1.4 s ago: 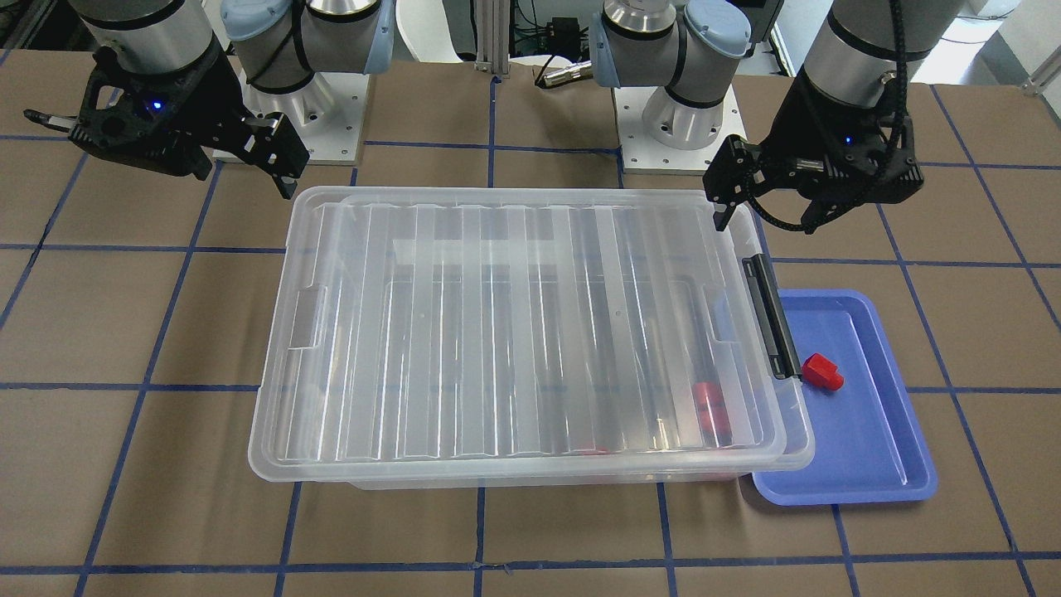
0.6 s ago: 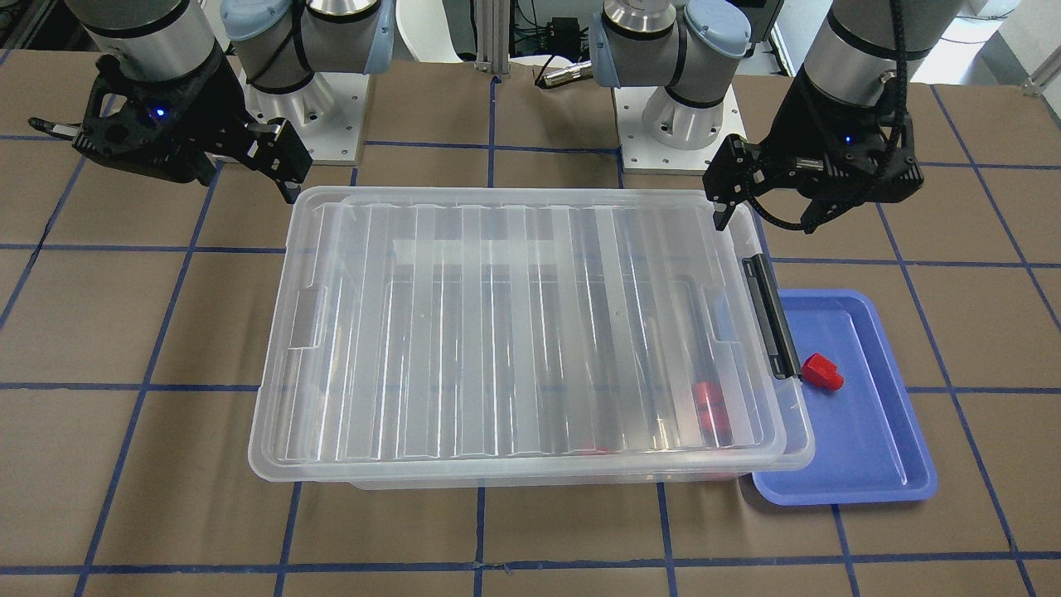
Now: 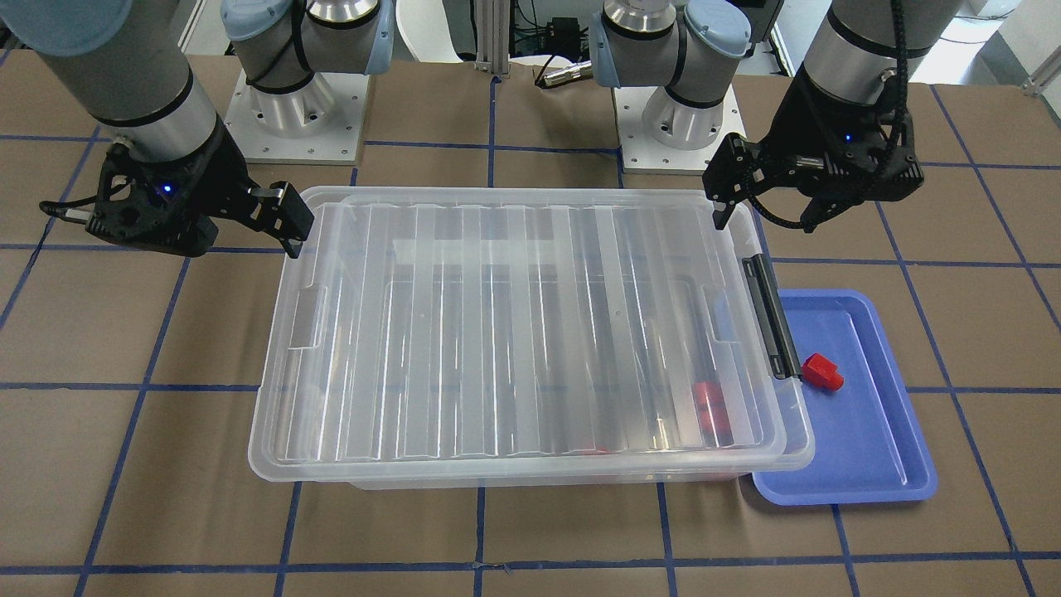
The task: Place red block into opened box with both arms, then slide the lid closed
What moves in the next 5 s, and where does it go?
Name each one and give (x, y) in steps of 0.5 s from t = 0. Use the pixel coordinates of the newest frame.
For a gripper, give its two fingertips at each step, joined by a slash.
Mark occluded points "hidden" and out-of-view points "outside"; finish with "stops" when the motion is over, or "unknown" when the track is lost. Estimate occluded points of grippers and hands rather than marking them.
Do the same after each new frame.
clear plastic lid: (516, 323) (516, 323) (516, 323) (511, 323) (489, 323) (467, 323) (442, 323) (418, 323) (400, 322) (385, 322) (380, 322)
robot's left gripper: (800, 228)/(720, 225) (800, 228)/(720, 225) (798, 229)/(719, 226) (798, 229)/(718, 226) (798, 229)/(718, 226) (798, 229)/(718, 226) (799, 230)/(719, 228) (885, 239)/(808, 249) (945, 289)/(892, 312) (912, 323)/(878, 356) (878, 343)/(854, 382)
robot's right gripper: (294, 249)/(217, 237) (287, 306)/(213, 294) (289, 325)/(218, 313) (291, 337)/(222, 325) (275, 343)/(205, 332) (240, 346)/(170, 333) (219, 346)/(148, 333) (186, 345)/(114, 332) (162, 342)/(89, 330) (149, 341)/(76, 329) (142, 340)/(70, 326)

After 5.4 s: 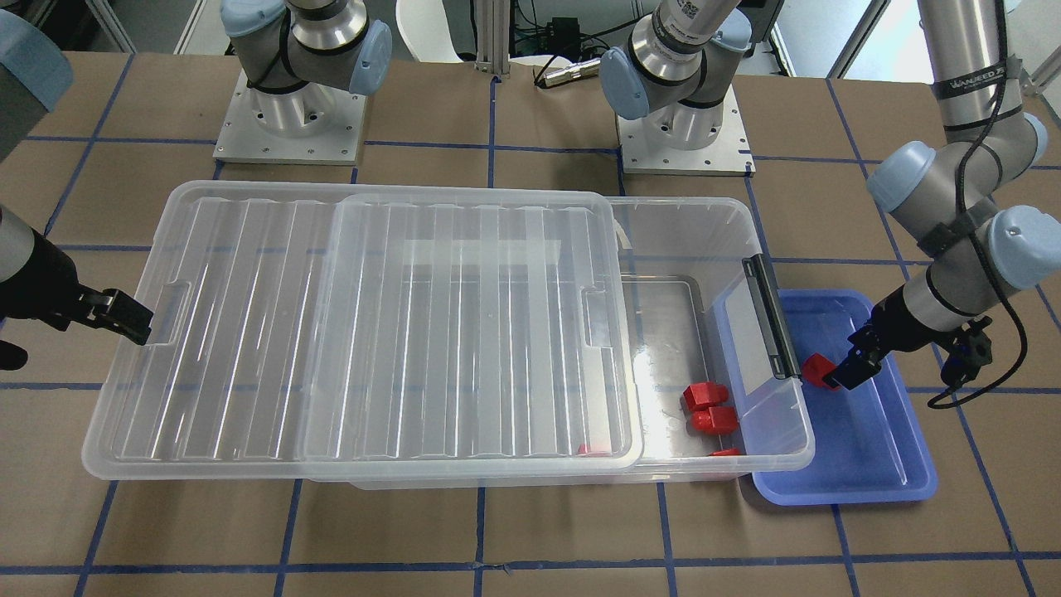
red block: (822, 373) (822, 372) (821, 370) (850, 349) (908, 308) (830, 325) (739, 346) (709, 349) (698, 361) stops
robot's left gripper: (850, 347)/(828, 383) (840, 362)/(820, 397) (828, 368)/(814, 390) (843, 366)/(834, 379) (925, 316)/(910, 327) (824, 310)/(799, 313) (739, 343)/(716, 345) (710, 336)/(686, 337) (704, 331)/(678, 332) (729, 327)/(669, 331) (764, 284)/(695, 288)
robot's right gripper: (142, 336)/(69, 323) (136, 317)/(61, 303) (136, 239)/(56, 224) (177, 191)/(95, 176) (221, 189)/(138, 175) (161, 193)/(77, 179) (140, 192)/(59, 179) (191, 185)/(111, 170) (256, 180)/(178, 165) (270, 172)/(194, 157) (255, 177)/(176, 162)

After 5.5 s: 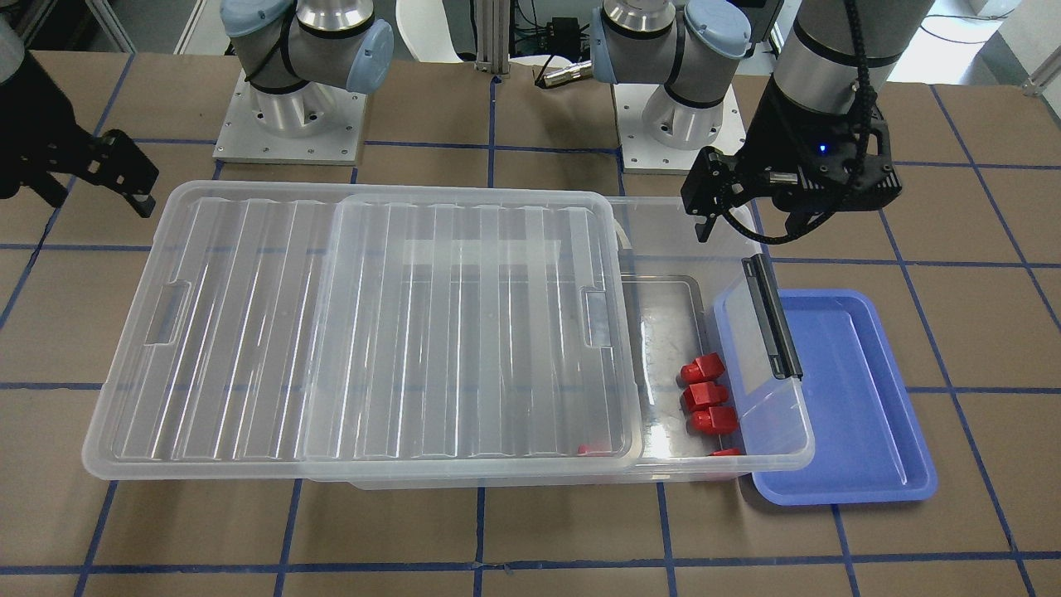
clear plastic lid: (378, 322) (378, 322) (378, 322) (384, 322) (410, 323) (442, 323) (480, 323) (514, 323) stops
robot's right gripper: (147, 211)/(65, 201) (75, 262)/outside (93, 300)/(16, 297) (126, 307)/(53, 306) (155, 311)/(82, 310) (213, 319)/(142, 313) (262, 320)/(193, 311) (257, 323)/(185, 314) (232, 266)/(152, 255) (280, 195)/(198, 183) (293, 189)/(212, 177)

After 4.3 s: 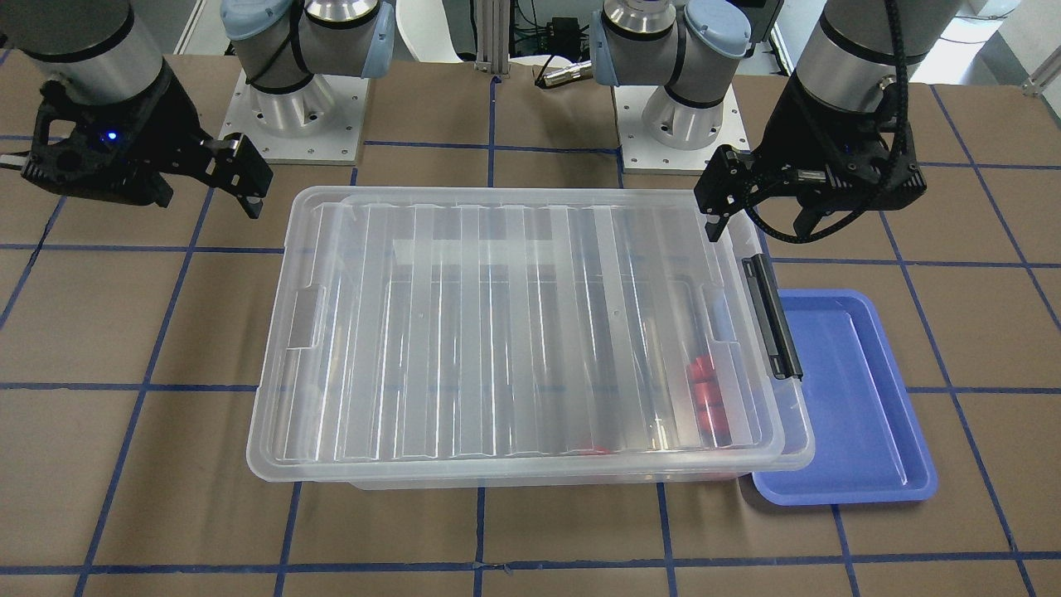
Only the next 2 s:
robot's right gripper: (255, 213)/(173, 202) (294, 189)/(212, 177) stops

